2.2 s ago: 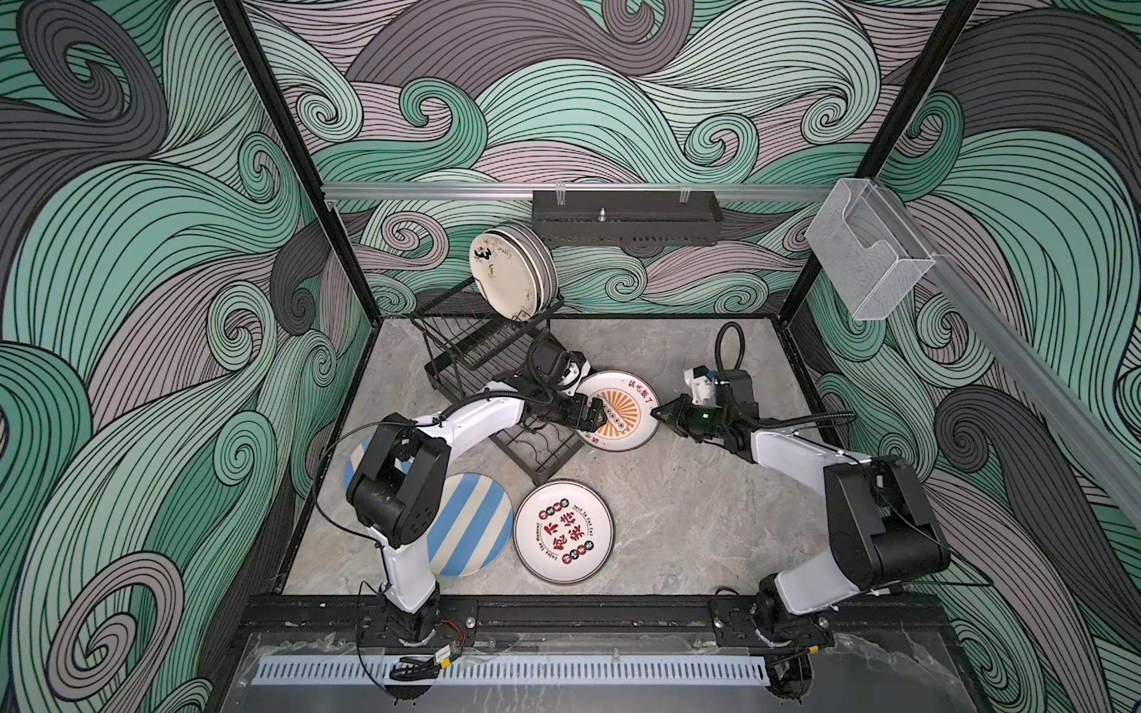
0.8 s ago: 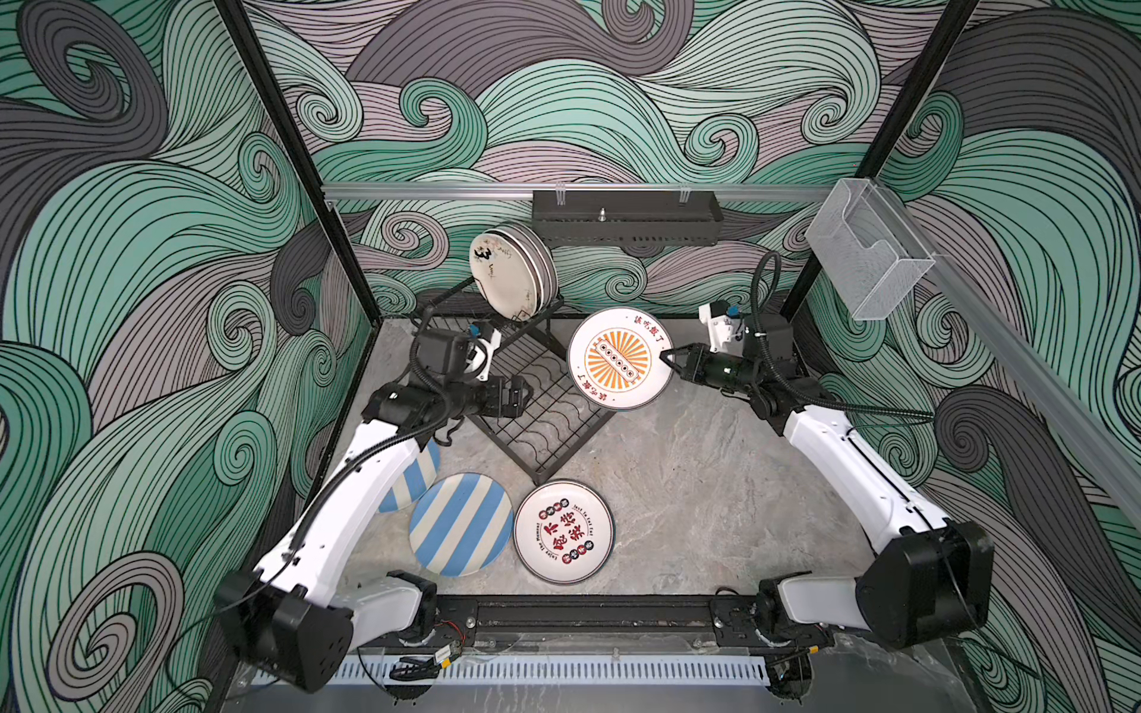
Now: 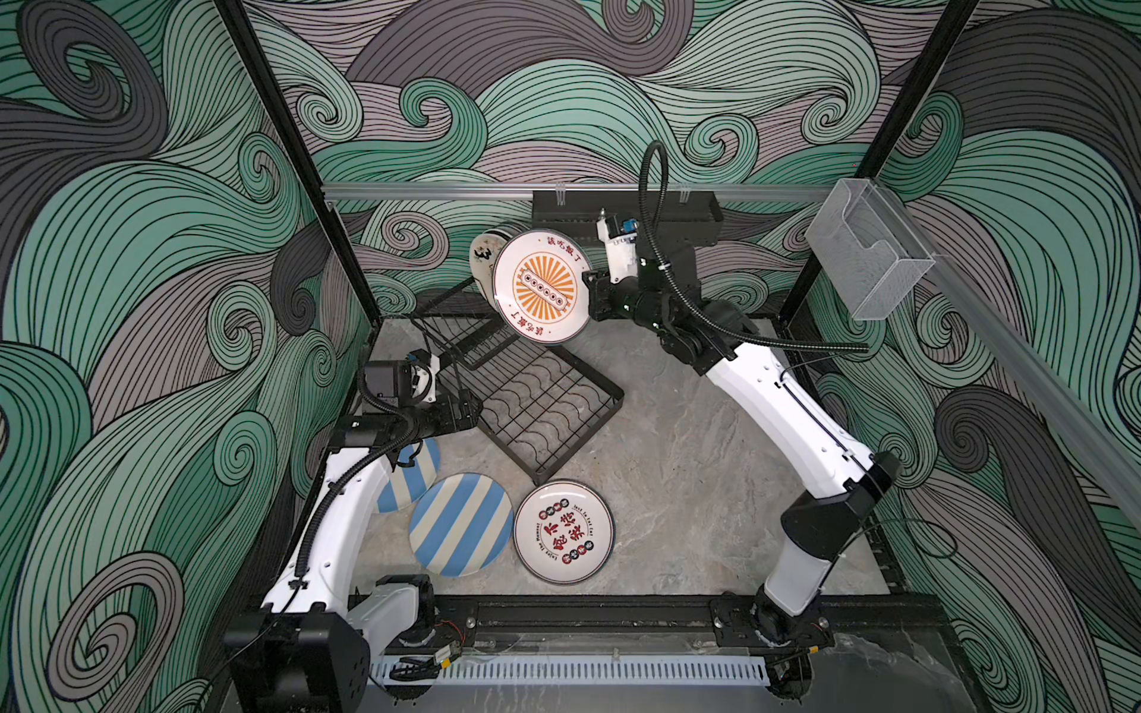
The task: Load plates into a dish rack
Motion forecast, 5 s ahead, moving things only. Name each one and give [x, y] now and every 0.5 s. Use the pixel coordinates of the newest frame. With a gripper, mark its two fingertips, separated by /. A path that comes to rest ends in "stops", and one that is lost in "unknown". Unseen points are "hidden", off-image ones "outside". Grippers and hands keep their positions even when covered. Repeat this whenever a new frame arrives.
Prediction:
orange sunburst plate: [544, 287] [507, 278] [501, 273] [498, 273] [496, 273] stops
robot's right gripper: [584, 276]/[586, 275] [533, 269]/[535, 268] [534, 255]/[536, 254] [529, 264]/[531, 263] [528, 253]/[531, 252] [524, 261]/[526, 260] [525, 256]/[527, 255] [523, 261]/[525, 260] stops

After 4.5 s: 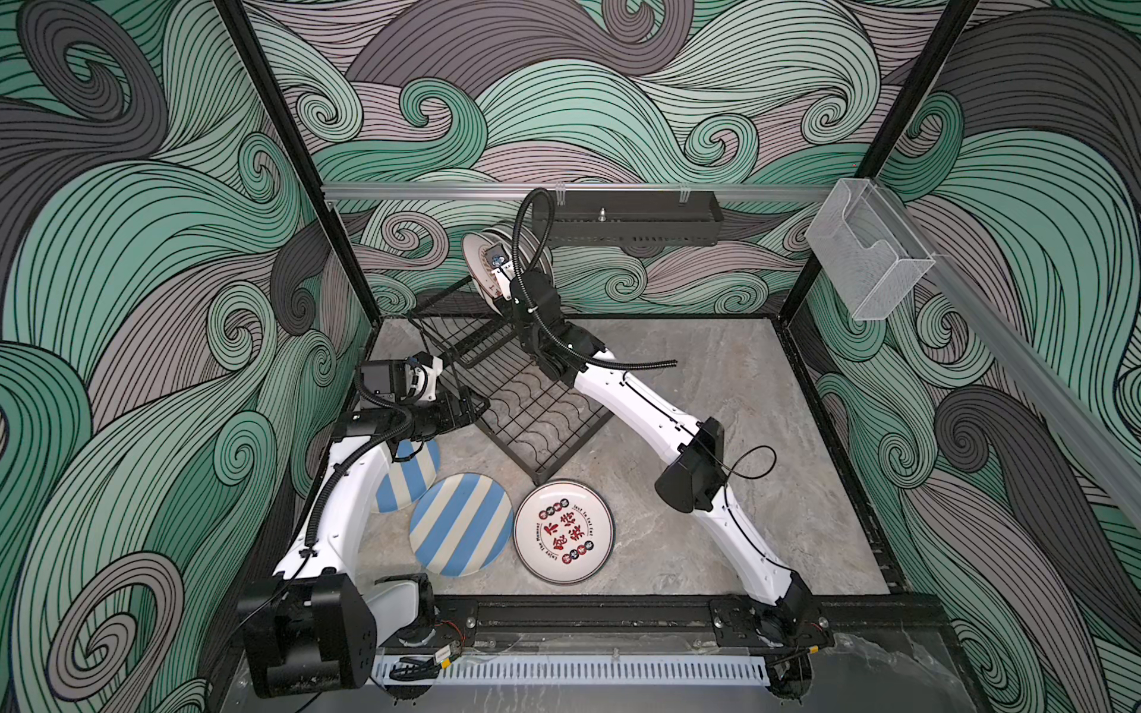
robot's left gripper: [454, 416]/[488, 402] [454, 416]/[488, 402] [454, 416]/[488, 402] [454, 416]/[488, 402] [454, 416]/[488, 402] [454, 416]/[488, 402] [454, 416]/[488, 402] [454, 416]/[487, 402] [450, 415]/[485, 401] [459, 434]/[496, 420] [473, 481]/[512, 467]
robot's right gripper: [515, 268]/[518, 267] [516, 262]/[518, 260] [515, 257]/[518, 255] [516, 260]/[518, 259] [513, 269]/[515, 268] [513, 272]/[515, 271] [508, 276]/[525, 267] [512, 270]/[549, 250] [564, 318]/[610, 294] [614, 405]/[651, 389] [630, 471]/[662, 463]

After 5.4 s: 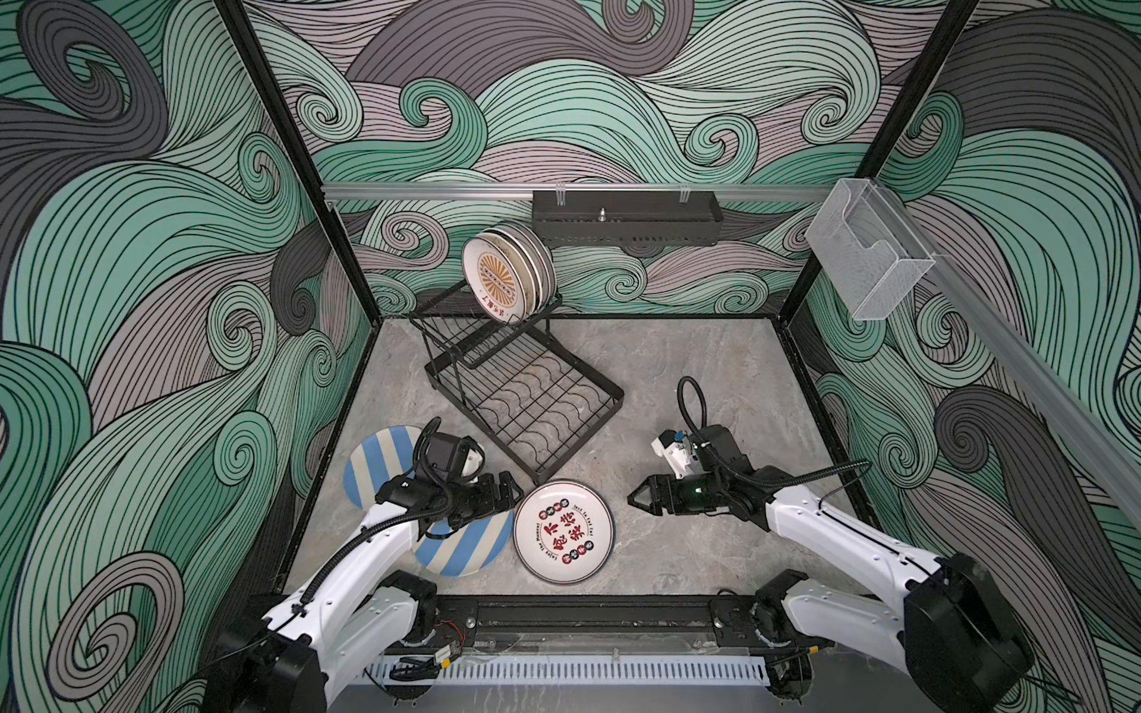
white plate with red characters: [563, 531] [563, 531] [563, 531] [563, 531] [564, 531] [570, 530] [578, 524] [584, 519] stops
robot's left gripper: [485, 510]/[523, 494] [498, 517]/[536, 503] [507, 520]/[545, 508] [511, 523]/[549, 514] [515, 522]/[553, 514] [515, 521]/[553, 514] [515, 515]/[553, 509] [515, 515]/[553, 510] [516, 512]/[554, 507] [512, 503]/[552, 501] [510, 481]/[551, 480]
robot's right gripper: [628, 502]/[652, 502] [618, 528]/[638, 529] [604, 525]/[619, 525] [600, 521]/[612, 522] [602, 519]/[610, 520] [609, 516]/[612, 516] [626, 503]/[629, 504] [623, 508]/[636, 511] [616, 506]/[628, 508] stops

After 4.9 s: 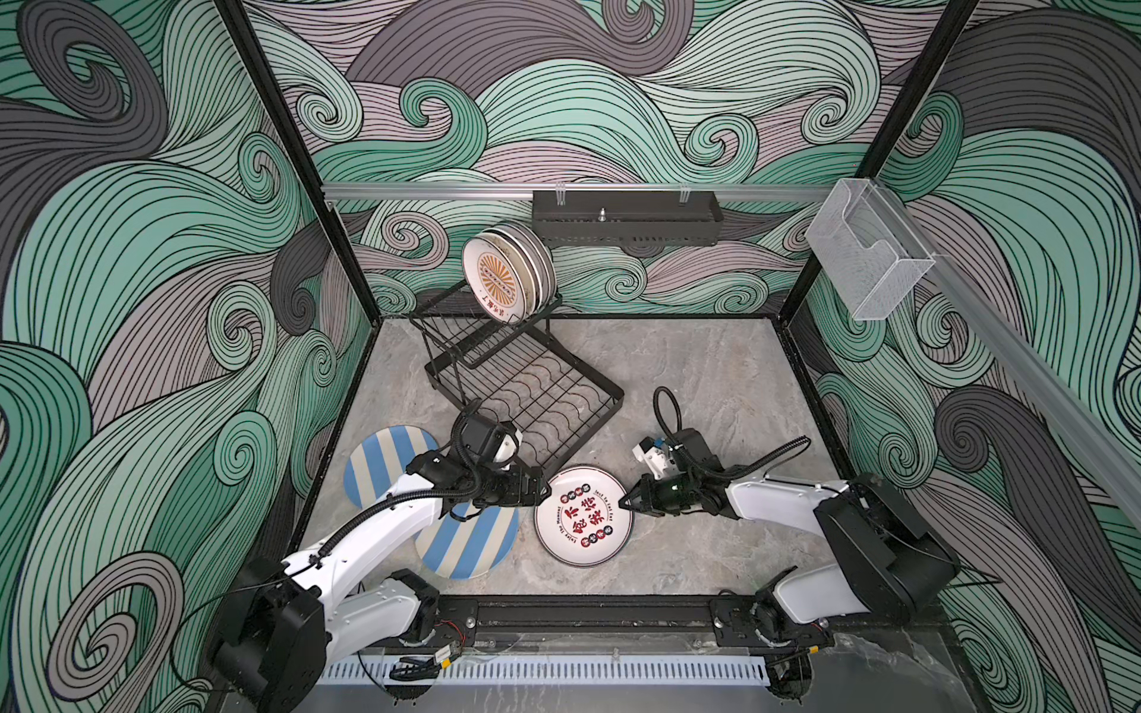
white plate with red characters: [583, 515] [594, 504] [574, 408] [538, 322] [503, 279] [497, 263] [490, 267] [483, 277] [479, 282] stops
robot's left gripper: [510, 494]/[551, 492] [492, 453]/[536, 456] [428, 402]/[475, 396] [433, 408]/[475, 397] [420, 413]/[461, 398] stops
robot's right gripper: [620, 505]/[622, 506] [631, 491]/[632, 491] [612, 389]/[613, 388] [580, 305]/[582, 304] [535, 277]/[537, 276] [534, 261]/[536, 260] [524, 267]/[527, 267] [518, 276]/[520, 275] [513, 276]/[515, 275] [508, 286]/[510, 285] [501, 284]/[519, 276]

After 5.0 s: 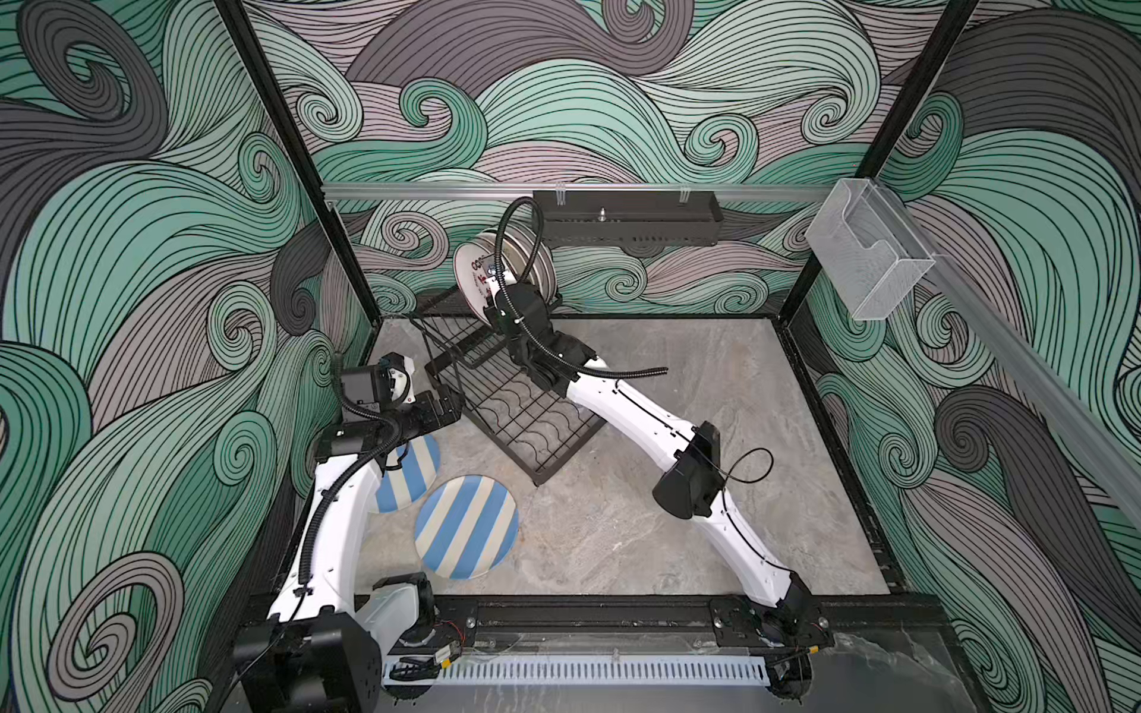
robot's left gripper: [424, 415]/[462, 398] [422, 417]/[461, 399] [430, 429]/[465, 407] [423, 473]/[460, 447] [423, 493]/[461, 466] [432, 499]/[468, 472] [441, 506]/[475, 478] [442, 508]/[477, 481] [402, 518]/[443, 488] [407, 521]/[449, 493] [422, 521]/[461, 492]
robot's right gripper: [501, 284]/[519, 276] [501, 285]/[538, 269] [541, 347]/[579, 326] [584, 465]/[609, 458] [554, 509]/[577, 505] [526, 534]/[547, 526] [520, 538]/[541, 529] [518, 529]/[540, 519] [519, 525]/[542, 511] [509, 523]/[532, 508] [501, 523]/[525, 510]

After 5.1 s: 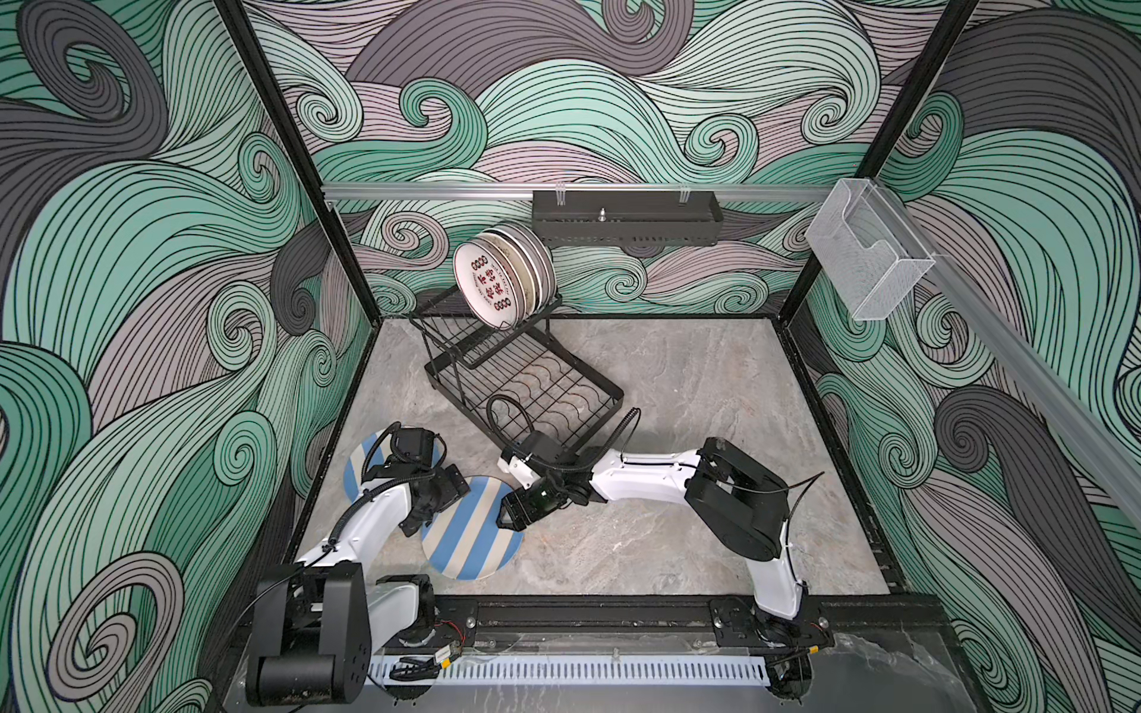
blue striped plate: [471, 528] [479, 529] [484, 529] [486, 529] [491, 530] [494, 535] [494, 540] [494, 540] [496, 539] [498, 535] [503, 529]
robot's left gripper: [424, 519]/[462, 490] [431, 516]/[468, 485] [438, 513]/[474, 482] [439, 513]/[474, 483] [447, 509]/[481, 480] [459, 501]/[493, 475] [436, 523]/[477, 496] [438, 548]/[477, 515] [446, 556]/[485, 521] [449, 553]/[488, 520] [457, 537]/[495, 506]
robot's right gripper: [499, 524]/[523, 511] [514, 514]/[529, 509] [513, 507]/[529, 503] [536, 515]/[555, 510] [528, 513]/[546, 511] [526, 514]/[540, 512] [531, 515]/[551, 511] [527, 521]/[546, 516] [525, 523]/[542, 519] [529, 514]/[540, 512] [532, 512]/[540, 511]

